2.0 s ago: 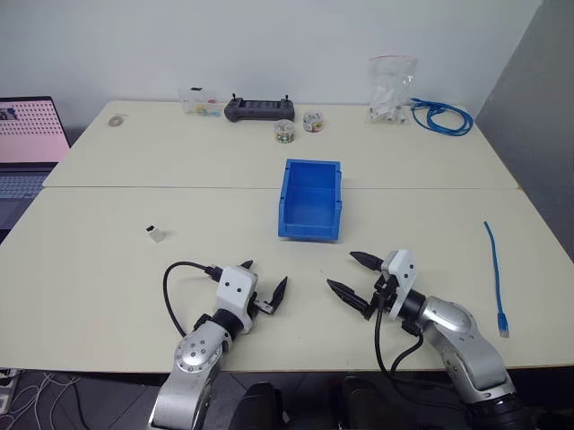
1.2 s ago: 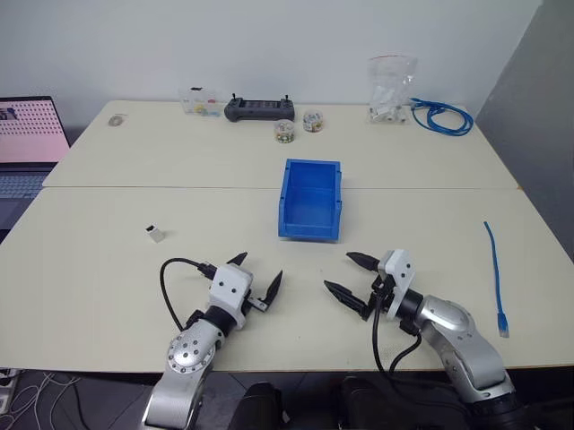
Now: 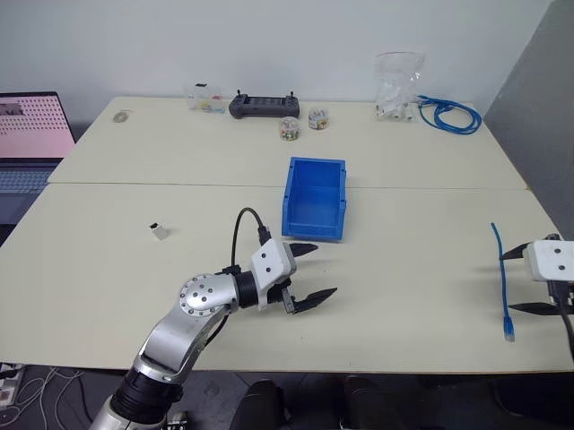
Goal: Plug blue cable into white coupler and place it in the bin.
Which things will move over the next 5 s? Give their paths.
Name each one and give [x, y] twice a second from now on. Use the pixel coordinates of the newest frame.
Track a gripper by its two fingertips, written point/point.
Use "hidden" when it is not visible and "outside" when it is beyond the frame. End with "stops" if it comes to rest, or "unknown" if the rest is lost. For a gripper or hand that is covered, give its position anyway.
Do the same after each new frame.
short blue network cable: [498, 279] [498, 279] [498, 279] [477, 275] [456, 271] [371, 285] [341, 296] [328, 301] [329, 301] [331, 299] [331, 294]
left gripper: [318, 247]/[338, 288] [321, 250]/[342, 291] [323, 253]/[344, 294] [301, 258]/[322, 298] [280, 263]/[300, 303] [250, 271]/[266, 310] [244, 279]/[258, 320] [233, 282]/[246, 323] [232, 277]/[246, 316] [226, 261]/[250, 290] [224, 257]/[250, 284]
right gripper: [499, 259]/[508, 306] [504, 282]/[516, 312] [500, 300]/[506, 309] [449, 291]/[451, 297] [398, 281]/[396, 286] [317, 294]/[316, 299] [291, 294]/[293, 308] [282, 277]/[286, 306] [304, 268]/[307, 310] [320, 259]/[312, 299] [336, 260]/[325, 297]

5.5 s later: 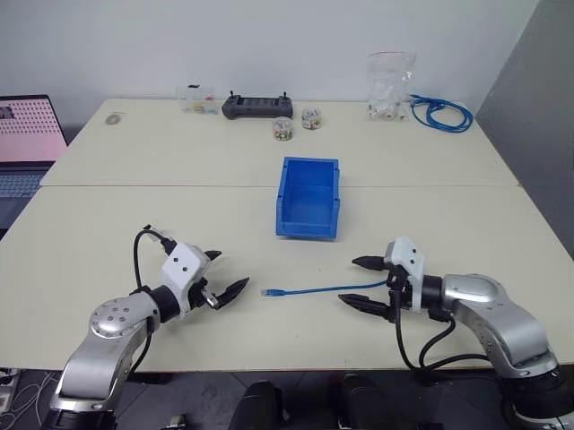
short blue network cable: [331, 288] [331, 288] [331, 288] [331, 288] [331, 288] [335, 290] [361, 252] [384, 216] [384, 209] [391, 206] [391, 202]
left gripper: [222, 253]/[249, 278] [221, 255]/[247, 282] [231, 285]/[245, 322] [255, 277]/[263, 315] [270, 281]/[272, 311] [276, 293]/[276, 299] [295, 270]/[296, 275] [316, 256]/[317, 262] [317, 253]/[315, 261] [318, 256]/[319, 262] [317, 252]/[320, 263]
right gripper: [352, 261]/[337, 296] [367, 255]/[351, 288] [363, 277]/[352, 316] [364, 286]/[354, 327] [364, 291]/[355, 334] [363, 292]/[354, 335] [367, 288]/[356, 330] [348, 246]/[335, 271] [321, 237]/[311, 256] [317, 241]/[314, 246] [316, 239]/[314, 245]

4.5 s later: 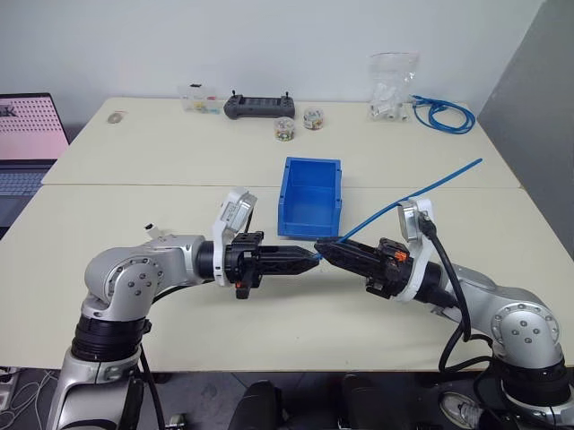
short blue network cable: [391, 206] [391, 202] [396, 197] [394, 196] [392, 195] [390, 194] [398, 205] [405, 215] [403, 222] [377, 224] [361, 230]
white coupler: [155, 234] [155, 234] [155, 234] hidden hidden hidden hidden hidden [292, 287] stops
left gripper: [318, 256]/[319, 262] [317, 252]/[320, 263] [274, 247]/[283, 271] [227, 245]/[243, 258] [181, 243]/[203, 245] [147, 240]/[167, 235] [200, 255]/[215, 258] [253, 270]/[263, 282] [291, 280]/[297, 297] stops
right gripper: [317, 241]/[314, 246] [316, 239]/[314, 245] [320, 233]/[318, 237] [319, 233]/[317, 238] [318, 234]/[316, 238] [317, 234]/[315, 238] [326, 246]/[323, 251] [334, 257]/[331, 263] [333, 270]/[330, 276] [311, 270]/[308, 278] [301, 273]/[298, 282]

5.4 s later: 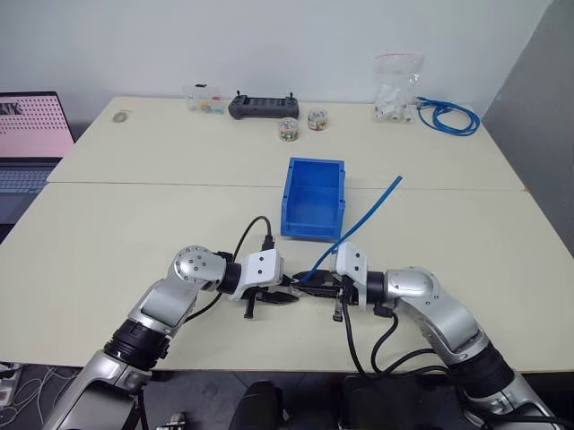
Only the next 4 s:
short blue network cable: [348, 234] [345, 232] [344, 230] [335, 231] [325, 232] [329, 230] [364, 166] [354, 149] [334, 164]
white coupler: [294, 288] [294, 289] [294, 289] [293, 290] [293, 291] [293, 292] [298, 236] [299, 206] [295, 212]
left gripper: [294, 281]/[300, 298] [294, 282]/[299, 299] [293, 282]/[299, 299] [292, 283]/[297, 300] [292, 283]/[296, 301] [288, 280]/[292, 303] [264, 238]/[280, 268] [255, 202]/[279, 235] [258, 196]/[282, 228]
right gripper: [292, 276]/[291, 285] [292, 276]/[291, 285] [293, 276]/[292, 285] [290, 277]/[290, 286] [289, 280]/[290, 289] [291, 278]/[290, 286] [302, 219]/[300, 225] [334, 157]/[323, 167] [370, 133]/[348, 150]

